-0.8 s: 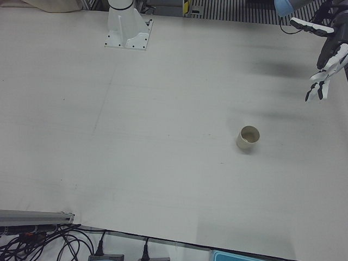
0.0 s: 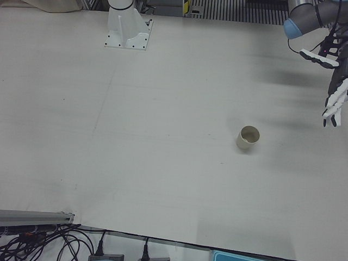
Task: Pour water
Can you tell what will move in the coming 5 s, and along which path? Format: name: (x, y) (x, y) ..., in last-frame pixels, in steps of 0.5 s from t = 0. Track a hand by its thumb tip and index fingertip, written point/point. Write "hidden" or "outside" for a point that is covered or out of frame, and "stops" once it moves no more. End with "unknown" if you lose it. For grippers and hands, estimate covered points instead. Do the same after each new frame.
white and black five-fingered robot hand: (300, 52)/(323, 116) (291, 90)/(305, 141) (275, 99)/(285, 147) (259, 105)/(266, 151) (243, 112)/(246, 156) (240, 115)/(240, 149) (239, 120)/(239, 144) (240, 128)/(241, 145) (241, 136)/(244, 146) stops

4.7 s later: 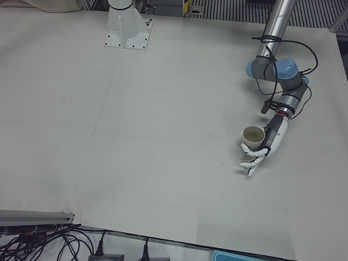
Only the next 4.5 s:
beige cup: (253, 138) (254, 137) (256, 137) (257, 137) (244, 132) (230, 126) (210, 119) (152, 100) (94, 81) (43, 65)
white and black five-fingered robot hand: (241, 136)/(241, 144) (242, 136)/(243, 144) (243, 136)/(244, 144) (244, 135)/(246, 144) (232, 130)/(232, 138) (218, 124)/(218, 132) (199, 117)/(197, 125) (142, 97)/(138, 106) (85, 78)/(80, 88) (34, 61)/(28, 71)

